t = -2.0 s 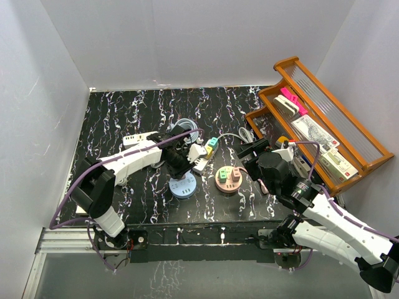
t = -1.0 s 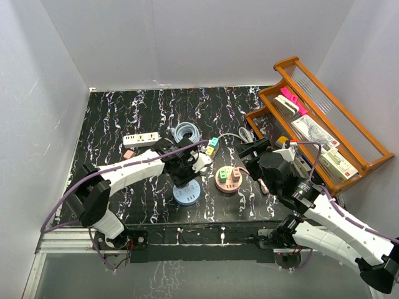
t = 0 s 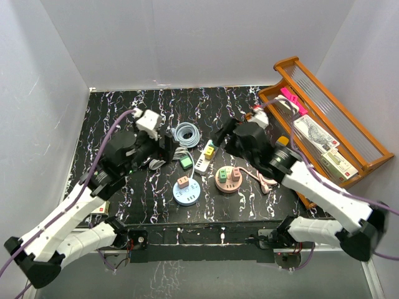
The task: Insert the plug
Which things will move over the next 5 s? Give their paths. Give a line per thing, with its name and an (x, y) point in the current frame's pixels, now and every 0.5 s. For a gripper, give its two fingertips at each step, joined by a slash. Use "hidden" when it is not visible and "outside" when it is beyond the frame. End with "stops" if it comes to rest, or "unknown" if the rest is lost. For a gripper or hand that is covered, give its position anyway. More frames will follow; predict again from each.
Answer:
green plug adapter: (186, 163) (186, 163) (186, 163) (186, 163) (185, 163) hidden hidden (199, 116) (204, 115) (209, 114) (211, 113)
robot's left gripper: (159, 131)/(178, 140) (119, 129)/(142, 130) (122, 130)/(145, 131) (123, 130)/(146, 131) (126, 131)/(149, 132) (142, 132)/(163, 135) (160, 129)/(179, 131) (173, 128)/(190, 128) (184, 125)/(199, 126) (197, 119)/(213, 124) (208, 111)/(218, 116)
robot's right gripper: (212, 137)/(228, 144) (182, 154)/(195, 153) (179, 163)/(190, 159) (180, 165)/(190, 161) (178, 166)/(186, 163) (177, 146)/(185, 147) (191, 130)/(198, 134) (197, 113)/(200, 119) (206, 110)/(208, 117) (209, 107)/(209, 116) (212, 111)/(212, 121)

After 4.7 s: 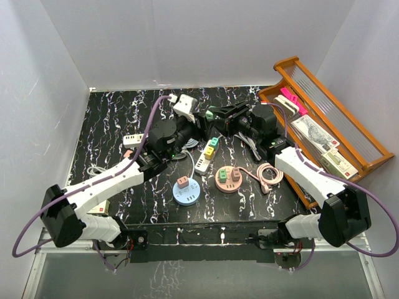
green plug adapter: (211, 113) (212, 113) (213, 113) (202, 113) (180, 114) (163, 123) (151, 130) (147, 130) (148, 132) (152, 134) (152, 135)
robot's left gripper: (203, 113)/(216, 119) (205, 112)/(218, 118) (210, 113)/(220, 116) (211, 114)/(216, 116) (181, 115)/(186, 117) (151, 121)/(156, 123) (146, 133)/(150, 135) (144, 130)/(147, 133) (143, 130)/(145, 133) (150, 131)/(151, 135) (149, 134)/(150, 138)
robot's right gripper: (210, 110)/(210, 119) (213, 110)/(212, 120) (213, 108)/(212, 118) (214, 104)/(212, 121) (215, 109)/(219, 127) (218, 123)/(225, 137) (213, 135)/(221, 149) (212, 137)/(221, 152) (212, 137)/(221, 153) (210, 139)/(219, 154) (210, 139)/(219, 155)

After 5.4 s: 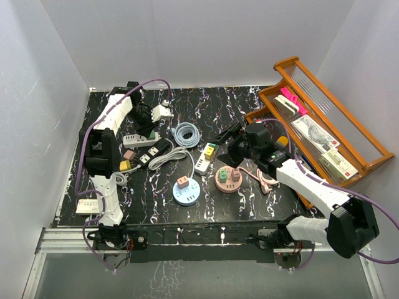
robot's left gripper: (148, 133)/(149, 137) (148, 136)/(149, 140) (148, 136)/(149, 139) (148, 133)/(150, 137) (143, 114)/(152, 131) (122, 101)/(144, 108) (118, 153)/(134, 145) (119, 160)/(130, 152) (123, 160)/(133, 152) (125, 159)/(133, 154) (127, 136)/(135, 131)

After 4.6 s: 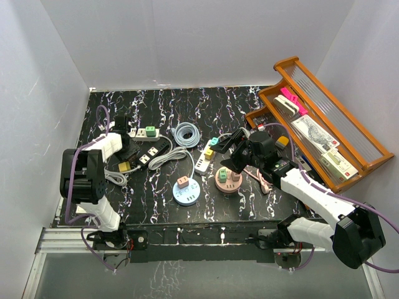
pink plug adapter: hidden (151, 132) hidden hidden hidden hidden hidden (197, 116) (196, 120) (194, 124) (186, 120)
robot's left gripper: (125, 159)/(133, 154) (127, 136)/(135, 131) (161, 132)/(167, 127) (186, 134)/(191, 128) (186, 134)/(190, 127) (187, 133)/(191, 125) (187, 133)/(193, 121) (180, 120)/(186, 112) (191, 122)/(191, 117) (195, 126)/(194, 124) (193, 126)/(194, 125)
robot's right gripper: (211, 147)/(221, 161) (207, 147)/(218, 158) (178, 147)/(193, 149) (187, 131)/(204, 133) (188, 130)/(200, 131) (185, 130)/(197, 131) (186, 127)/(191, 127) (201, 118)/(204, 118) (197, 121)/(197, 122) (196, 125)/(196, 126) (196, 125)/(200, 127)

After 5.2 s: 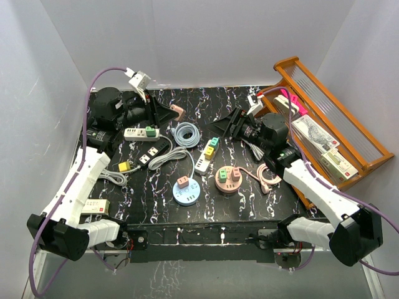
green plug adapter: (150, 131) hidden hidden hidden hidden hidden hidden hidden hidden (159, 131) (159, 131)
white power strip: (142, 135) (142, 135) (142, 135) (142, 135) (142, 135) (142, 135) (142, 135) hidden hidden (150, 133) (150, 133)
pink plug adapter: (177, 112) hidden hidden hidden hidden hidden hidden hidden hidden (159, 145) (159, 145)
black power strip: (153, 153) (153, 153) (153, 153) (153, 153) (153, 153) (153, 153) (155, 151) (160, 150) stops
robot's left gripper: (174, 110)/(178, 113) (152, 130)/(158, 132) (153, 141)/(157, 143) (148, 144)/(152, 146) (148, 144)/(153, 147) (148, 146)/(153, 148) (150, 143)/(154, 146) (158, 144)/(163, 147) (141, 128)/(161, 134) (110, 148)/(130, 136) (112, 167)/(128, 155)
robot's right gripper: (205, 125)/(214, 128) (209, 132)/(220, 136) (209, 135)/(220, 140) (208, 135)/(219, 141) (208, 136)/(219, 141) (208, 135)/(219, 141) (209, 134)/(220, 140) (210, 134)/(220, 140) (210, 134)/(221, 140) (211, 137)/(222, 143) (212, 142)/(222, 147)

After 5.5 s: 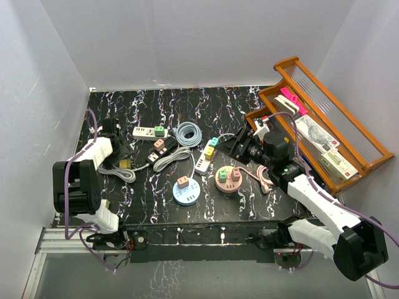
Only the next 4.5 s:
yellow plug adapter: (125, 164) (125, 163) (126, 164) (126, 164) (127, 165) (127, 164) (129, 151) (146, 128) (160, 126) (157, 125)
robot's left gripper: (113, 167)/(127, 157) (113, 165)/(126, 158) (115, 162)/(127, 155) (115, 162)/(128, 155) (120, 171)/(133, 162) (123, 167)/(130, 162) (126, 149)/(133, 143) (153, 133)/(157, 125) (162, 131)/(164, 123) (160, 131)/(161, 123)
robot's right gripper: (216, 146)/(226, 152) (217, 145)/(226, 152) (218, 145)/(227, 152) (217, 146)/(226, 153) (218, 145)/(226, 152) (218, 145)/(227, 152) (218, 146)/(228, 152) (198, 141)/(211, 144) (166, 136)/(181, 137) (155, 130)/(170, 129)

